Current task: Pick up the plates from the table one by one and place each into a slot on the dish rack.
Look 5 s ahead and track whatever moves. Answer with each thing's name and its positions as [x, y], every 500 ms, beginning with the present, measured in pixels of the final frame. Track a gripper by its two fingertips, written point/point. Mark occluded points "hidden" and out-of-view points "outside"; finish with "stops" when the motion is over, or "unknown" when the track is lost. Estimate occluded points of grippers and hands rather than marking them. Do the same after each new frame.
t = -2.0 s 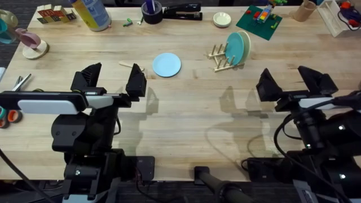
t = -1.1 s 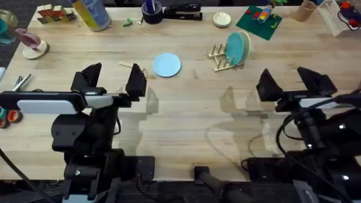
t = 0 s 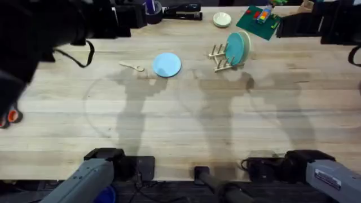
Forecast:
robot's left gripper: [103, 15]/[137, 14] [112, 18]/[144, 17] [115, 23]/[146, 22] [129, 20]/[129, 20] [143, 22]/[143, 22] [158, 34]/[158, 34] [163, 38]/[163, 38] [158, 39]/[158, 39] [157, 42]/[157, 42] [158, 48]/[158, 48] [159, 56]/[159, 56]

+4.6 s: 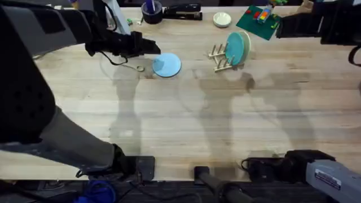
robot's left gripper: [159, 50]/[159, 50] [159, 57]/[159, 57] [158, 58]/[158, 58] [157, 61]/[157, 61] stops
robot's right gripper: [281, 33]/[317, 34] [282, 33]/[317, 34] [282, 33]/[317, 33] [282, 32]/[317, 33] [282, 32]/[317, 33] [282, 32]/[317, 33] [282, 28]/[316, 37] [250, 28]/[276, 38] [210, 32]/[235, 36] [183, 48]/[207, 49] [175, 59]/[197, 60]

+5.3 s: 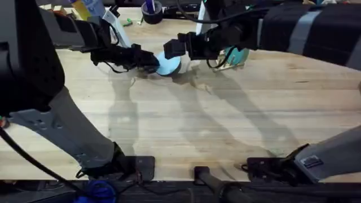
light blue plate: [168, 62] [168, 62] [168, 62] [167, 62] [166, 61] [165, 61] [164, 60] [164, 60] [164, 60] [168, 55] [177, 42]
robot's left gripper: [158, 63]/[158, 63] [158, 63]/[158, 63] [158, 63]/[158, 63] [158, 63]/[158, 63] [157, 63]/[157, 63] [158, 63]/[158, 63] [157, 59]/[157, 59] [154, 47]/[154, 47] [144, 51]/[144, 51] [118, 40]/[142, 39] [117, 40]/[141, 39]
robot's right gripper: [170, 57]/[192, 58] [166, 59]/[187, 61] [165, 59]/[184, 61] [164, 61]/[178, 62] [173, 59]/[173, 59] [173, 59]/[173, 59] [172, 58]/[172, 58] [172, 58]/[172, 58] [172, 58]/[172, 58] [172, 57]/[172, 57] [183, 42]/[183, 42]

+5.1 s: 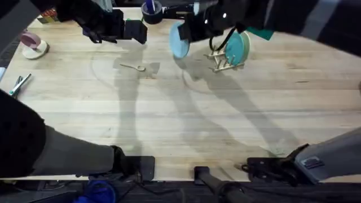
light blue plate: [179, 40] [205, 24] [237, 16] [240, 23] [237, 31] [231, 40] [227, 46] [224, 51] stops
robot's right gripper: [186, 36]/[186, 36] [211, 15]/[211, 15] [244, 10]/[245, 10] [248, 17]/[248, 17] [244, 25]/[244, 25] [236, 33]/[236, 33] [233, 36]/[233, 36] [228, 43]/[228, 43] [225, 48]/[225, 48] [219, 50]/[231, 45] [212, 53]/[238, 43]

